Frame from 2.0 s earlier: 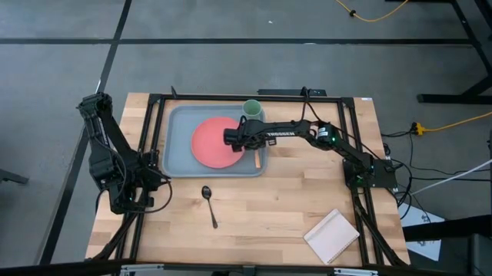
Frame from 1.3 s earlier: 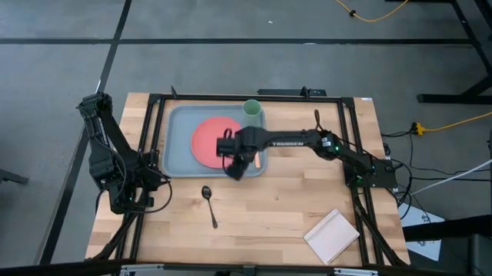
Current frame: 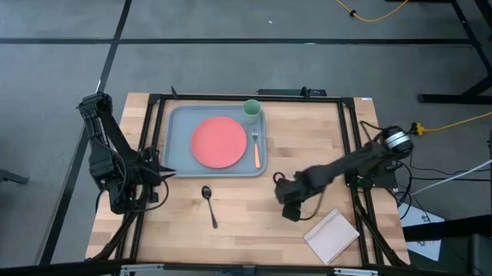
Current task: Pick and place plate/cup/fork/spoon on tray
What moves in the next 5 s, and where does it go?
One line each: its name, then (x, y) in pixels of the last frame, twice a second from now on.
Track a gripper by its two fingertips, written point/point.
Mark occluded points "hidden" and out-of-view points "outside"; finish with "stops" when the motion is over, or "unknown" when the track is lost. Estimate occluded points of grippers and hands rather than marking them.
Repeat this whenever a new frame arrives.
robot's left gripper: (177, 171)/(177, 174) (180, 161)/(180, 163) (181, 136)/(182, 137) (183, 134)/(184, 135) (185, 139)/(187, 141) (184, 156)/(185, 157) (184, 156)/(185, 158) (184, 156)/(185, 158) (184, 156)/(185, 158) (184, 156)/(185, 158) (187, 146)/(188, 148)
robot's right gripper: (290, 205)/(291, 199) (287, 204)/(286, 198) (302, 211)/(299, 206) (291, 196)/(289, 190) (296, 195)/(294, 189) (300, 194)/(298, 188) (302, 189)/(300, 183) (304, 170)/(303, 164) (310, 169)/(309, 163) stops

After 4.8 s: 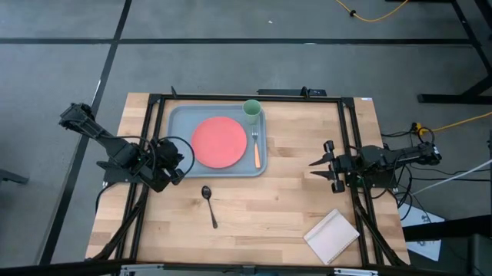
robot's left gripper: (184, 156)/(185, 158) (190, 146)/(191, 147) (192, 146)/(193, 147) (198, 142)/(199, 143) (207, 182)/(209, 182) (220, 201)/(222, 201) (209, 202)/(211, 202) stops

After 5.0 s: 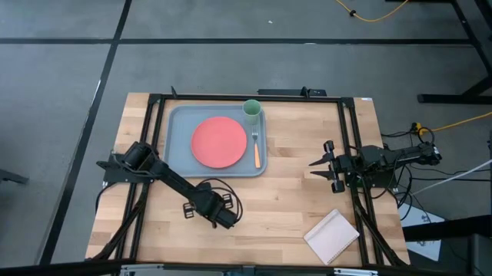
black spoon: (209, 205) (205, 199) (201, 192) (179, 146) (179, 141) (182, 143) stops
robot's left gripper: (208, 206)/(210, 205) (208, 206)/(208, 206) (201, 187)/(201, 187) (179, 145)/(179, 145) (180, 142)/(180, 142) (183, 144)/(183, 144) (182, 144)/(184, 144) (183, 143)/(185, 144) (186, 154)/(188, 154) (209, 156)/(210, 158) (218, 162)/(218, 165)

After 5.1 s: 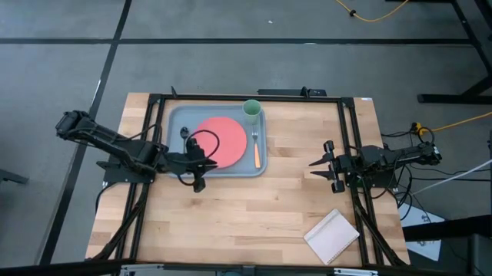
robot's left gripper: (218, 163)/(218, 166) (211, 159)/(211, 161) (200, 162)/(200, 164) (192, 156)/(192, 159) stops

